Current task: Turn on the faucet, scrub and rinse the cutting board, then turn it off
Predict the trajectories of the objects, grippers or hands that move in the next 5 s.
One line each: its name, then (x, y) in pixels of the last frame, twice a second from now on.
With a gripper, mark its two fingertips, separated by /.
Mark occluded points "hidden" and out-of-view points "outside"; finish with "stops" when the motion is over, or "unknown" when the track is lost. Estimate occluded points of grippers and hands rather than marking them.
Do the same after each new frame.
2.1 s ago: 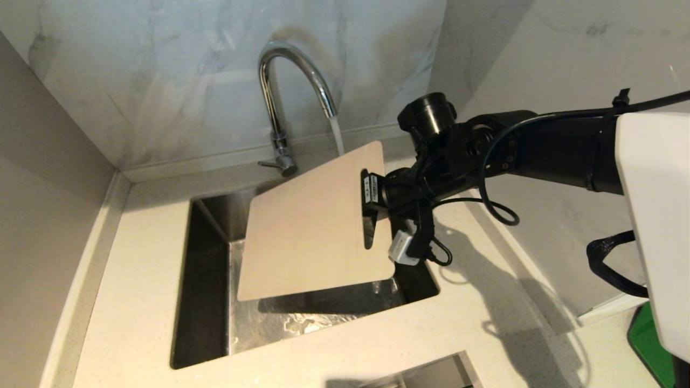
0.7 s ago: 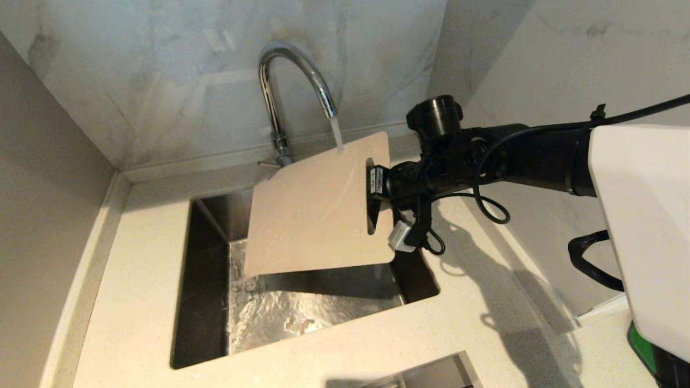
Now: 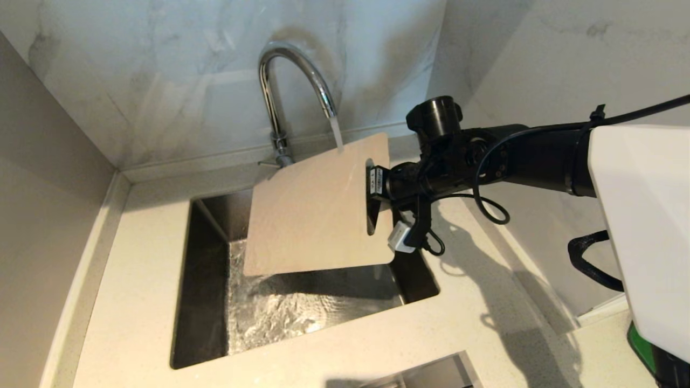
beige cutting board: (320, 211) (310, 227) (305, 237) (308, 242) (307, 236) (302, 227) (300, 223) (298, 223) (291, 228) (280, 236) (277, 240)
yellow and green sponge: hidden hidden hidden hidden hidden hidden hidden (1, 99) (115, 153) (212, 163) (274, 174)
robot's left gripper: outside outside outside outside outside outside outside outside (119, 166)/(120, 165) (223, 175)/(224, 174) (274, 177)/(274, 176)
robot's right gripper: (368, 200)/(364, 199) (353, 211)/(349, 210) (355, 220)/(351, 219) (362, 225)/(358, 224) (361, 224)/(357, 223) (358, 214)/(354, 213) (356, 212)/(352, 210) (354, 211)/(351, 209) (352, 214)/(348, 213) (336, 221)/(332, 220) (336, 226)/(332, 225)

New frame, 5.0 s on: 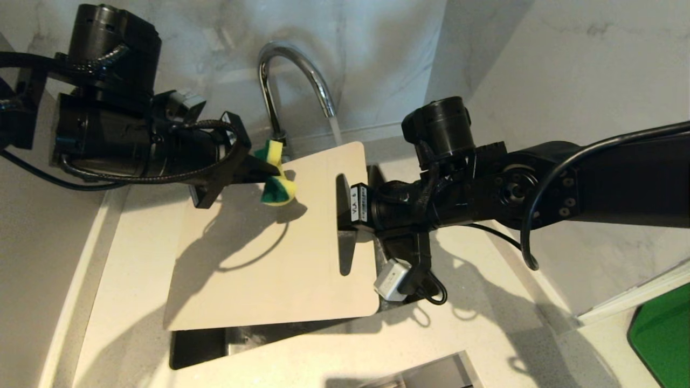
beige cutting board: (277, 240) (276, 237) (287, 239) (288, 234) (286, 231) (282, 231) (280, 230) (288, 230) (293, 230) (290, 229) (286, 228)
yellow and green sponge: (274, 174) (283, 189) (267, 203) (228, 213) (201, 220) (208, 191) (249, 206) (258, 237) (225, 256) (190, 266) (185, 247)
robot's left gripper: (274, 177)/(274, 176) (280, 195)/(281, 194) (262, 207)/(263, 206) (225, 218)/(226, 217) (196, 226)/(197, 225) (202, 192)/(202, 191) (258, 205)/(259, 205) (260, 246)/(261, 245) (222, 261)/(222, 260) (183, 274)/(183, 274) (175, 245)/(175, 244)
robot's right gripper: (336, 226)/(332, 225) (337, 223)/(332, 221) (336, 223)/(333, 221) (337, 216)/(334, 215) (338, 213)/(335, 212) (339, 216)/(336, 214) (341, 215)/(337, 214) stops

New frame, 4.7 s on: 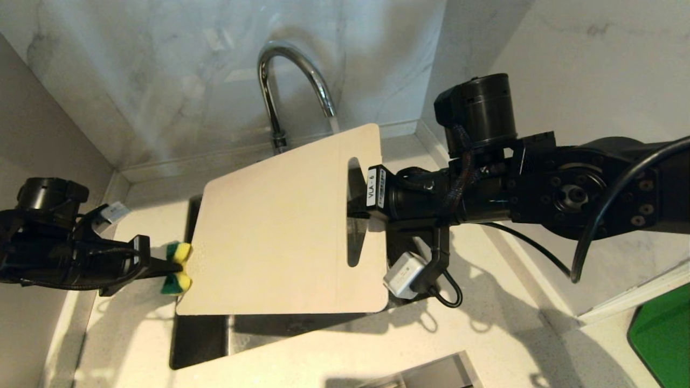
beige cutting board: (289, 228) (284, 227) (287, 224) (293, 222) (296, 222) (293, 220) (289, 219) (293, 218) (297, 229) (302, 246) (304, 243)
yellow and green sponge: (177, 268) (193, 229) (251, 251) (263, 277) (230, 285) (181, 288) (146, 279) (130, 248) (142, 209) (176, 167) (193, 148)
robot's left gripper: (176, 271)/(177, 271) (191, 231)/(191, 230) (259, 263)/(260, 263) (266, 288)/(267, 287) (229, 296)/(230, 296) (173, 287)/(173, 287) (152, 282)/(153, 281) (128, 256)/(128, 255) (151, 219)/(152, 218) (175, 171)/(175, 170) (194, 152)/(194, 151)
robot's right gripper: (344, 212)/(340, 210) (346, 211)/(342, 209) (349, 208)/(346, 206) (351, 207)/(348, 205) (352, 206)/(348, 204) (353, 204)/(349, 202) (354, 206)/(350, 204) (360, 208)/(357, 205) (361, 207)/(357, 205) (367, 231)/(363, 229) (363, 219)/(359, 217)

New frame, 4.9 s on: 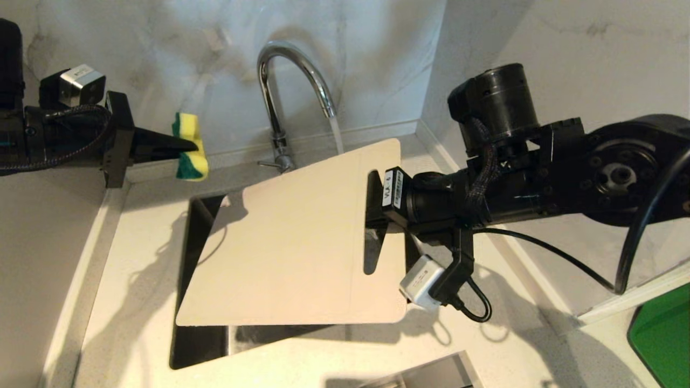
beige cutting board: (305, 242) (300, 247) (305, 244) (315, 236) (326, 227) (339, 217) (345, 214) (344, 219) (339, 231) (326, 226) (298, 226)
yellow and green sponge: (190, 145) (212, 163) (221, 172) (224, 177) (227, 182) (228, 183) (231, 187) (237, 191) (243, 196) stops
robot's left gripper: (191, 153)/(191, 152) (214, 169)/(214, 169) (222, 178)/(222, 178) (225, 183)/(226, 182) (228, 186)/(228, 185) (230, 188)/(230, 187) (232, 191)/(232, 190) (236, 196)/(237, 195) (242, 200)/(242, 199) (245, 203)/(246, 203) (246, 204)/(246, 203)
robot's right gripper: (364, 222)/(360, 220) (355, 213)/(351, 211) (348, 217)/(344, 215) (365, 216)/(361, 215) (372, 209)/(368, 207) (383, 203)/(380, 201) (388, 198)/(384, 196) (387, 200)/(384, 198) (383, 213)/(379, 211) (373, 207)/(369, 205) (347, 212)/(343, 210)

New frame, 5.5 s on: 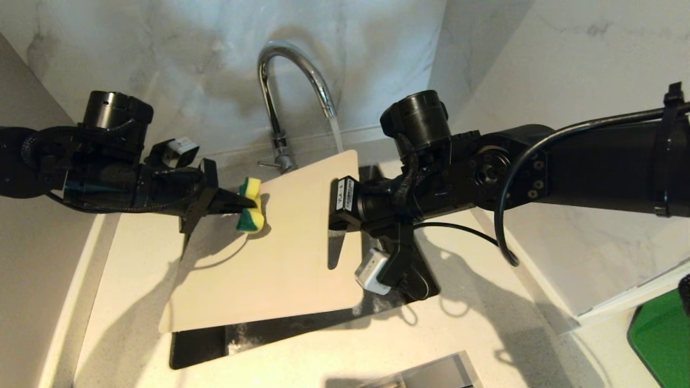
beige cutting board: (272, 242) (273, 262) (275, 281) (285, 279) (284, 273) (275, 271) (266, 270) (261, 264) (258, 255) (274, 254) (273, 253)
yellow and green sponge: (250, 205) (256, 213) (262, 221) (254, 240) (213, 260) (187, 249) (169, 227) (201, 221) (251, 222) (228, 243) (179, 270)
robot's left gripper: (250, 209)/(250, 208) (255, 216)/(256, 215) (264, 227)/(265, 226) (257, 243)/(257, 242) (207, 267)/(208, 266) (183, 279)/(183, 279) (170, 242)/(170, 241) (184, 200)/(184, 200) (251, 226)/(252, 226) (227, 247)/(227, 246) (176, 273)/(177, 273)
robot's right gripper: (332, 225)/(328, 223) (339, 239)/(334, 237) (330, 254)/(325, 253) (332, 249)/(328, 248) (329, 241)/(325, 239) (325, 236)/(321, 235) (326, 237)/(322, 235) (326, 235)/(322, 233) (326, 225)/(321, 222) stops

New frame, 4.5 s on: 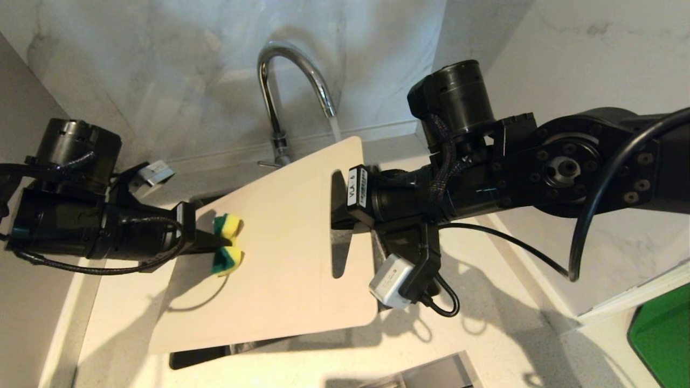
beige cutting board: (275, 254) (273, 253) (268, 253) (263, 249) (261, 242) (280, 239) (288, 238) (286, 237) (280, 237) (268, 246) (259, 262)
yellow and green sponge: (226, 245) (176, 272) (170, 244) (189, 232) (243, 262) (234, 285) (207, 301) (176, 305) (159, 270) (173, 195) (223, 157)
robot's left gripper: (223, 248)/(224, 248) (173, 275)/(174, 275) (155, 265)/(156, 265) (196, 226)/(197, 226) (248, 269)/(249, 269) (237, 293)/(238, 293) (206, 304)/(207, 303) (176, 318)/(177, 317) (162, 287)/(163, 287) (159, 184)/(159, 184) (243, 168)/(243, 167)
robot's right gripper: (328, 224)/(324, 221) (328, 223)/(324, 220) (328, 224)/(324, 222) (328, 222)/(324, 219) (330, 215)/(326, 212) (334, 213)/(330, 210) (334, 211)/(330, 209) (334, 212)/(330, 209) (336, 213)/(332, 210) (334, 219)/(330, 217) (331, 233)/(327, 231)

